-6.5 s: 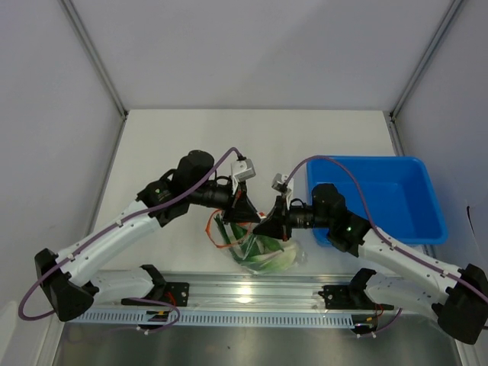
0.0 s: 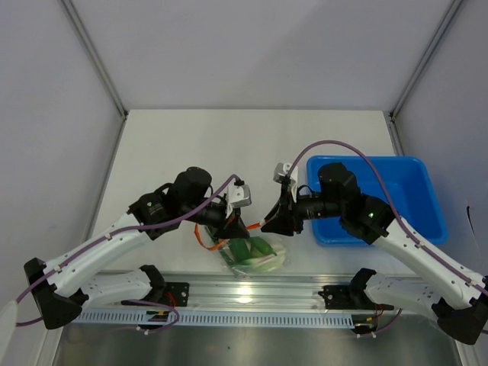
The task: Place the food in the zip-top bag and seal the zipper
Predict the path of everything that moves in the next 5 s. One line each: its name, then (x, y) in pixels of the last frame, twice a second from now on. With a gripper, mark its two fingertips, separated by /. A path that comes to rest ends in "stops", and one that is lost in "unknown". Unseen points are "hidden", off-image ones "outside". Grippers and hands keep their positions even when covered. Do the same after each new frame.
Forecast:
robot's left gripper: (249, 236)/(249, 236) (249, 236)/(249, 236) (249, 236)/(249, 236) (250, 236)/(250, 236) (251, 234)/(251, 234) (250, 233)/(250, 233) (251, 234)/(251, 234) (252, 234)/(252, 234) (252, 220)/(254, 234) (261, 218)/(263, 228) (262, 225)/(262, 225)
robot's right gripper: (261, 229)/(262, 222) (259, 229)/(259, 225) (259, 227)/(259, 224) (259, 227)/(259, 226) (248, 234)/(248, 234) (259, 232)/(263, 218) (263, 233)/(266, 224) (257, 229)/(257, 229) (257, 232)/(257, 232) stops

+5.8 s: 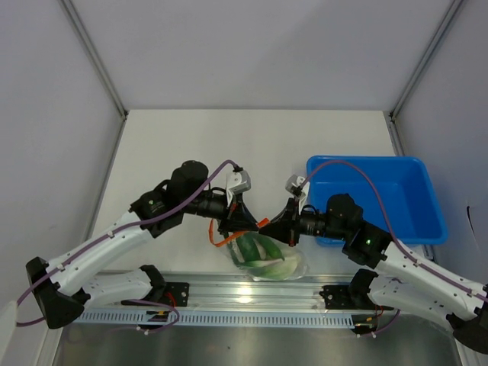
clear zip-top bag of vegetables with orange zipper: (261, 252) (255, 250) (244, 249) (241, 249) (242, 251) (245, 247) (242, 243) (229, 246) (235, 248) (242, 255) (240, 252)
robot's left gripper: (258, 227)/(258, 227) (248, 228)/(248, 228) (243, 233)/(243, 233) (246, 233)/(246, 233) (247, 235)/(247, 235) (247, 231)/(247, 231) (242, 225)/(242, 225) (238, 231)/(238, 231) (241, 233)/(241, 233) (242, 235)/(242, 235) (234, 214)/(244, 236)
robot's right gripper: (259, 229)/(259, 229) (266, 221)/(266, 221) (260, 224)/(261, 222) (254, 230)/(256, 217) (252, 241)/(252, 234) (253, 229)/(253, 229) (262, 216)/(262, 216) (264, 213)/(273, 204) (261, 232)/(268, 215) (255, 238)/(258, 224) (256, 234)/(256, 234)

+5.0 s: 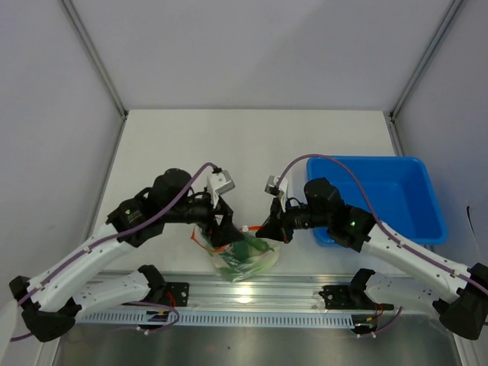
clear zip-top bag of vegetables with orange zipper: (240, 252) (245, 249) (249, 245) (249, 245) (249, 245) (248, 241) (245, 231) (253, 233) (280, 249) (269, 246) (240, 243)
robot's left gripper: (234, 214)/(244, 236) (195, 212)/(220, 219) (195, 197)/(220, 194) (216, 202)/(232, 200) (218, 210)/(226, 209) (222, 209)/(222, 209) (199, 185)/(199, 185) (213, 194)/(213, 194) (212, 215)/(212, 215) (207, 193)/(219, 199) (198, 185)/(211, 200)
robot's right gripper: (256, 234)/(256, 234) (262, 231)/(262, 231) (261, 234)/(261, 234) (259, 233)/(259, 233) (259, 233)/(259, 233) (260, 231)/(260, 231) (269, 215)/(269, 215) (270, 210)/(270, 210) (278, 217)/(278, 217) (258, 209)/(258, 209) (252, 226)/(252, 226)

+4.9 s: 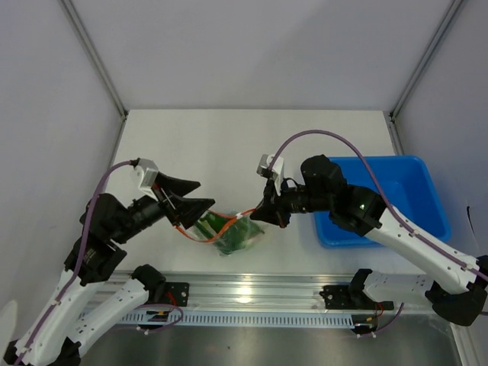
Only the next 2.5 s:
clear zip-top bag of vegetables with orange zipper: (226, 232) (264, 263) (263, 260) (260, 258) stops
robot's left gripper: (201, 183)/(215, 197) (205, 191)/(217, 208) (237, 208)/(240, 229) (251, 222)/(251, 241) (254, 233)/(254, 240) (253, 236)/(253, 237)
robot's right gripper: (251, 216)/(251, 216) (251, 233)/(251, 233) (253, 237)/(253, 237) (256, 239)/(256, 239) stops

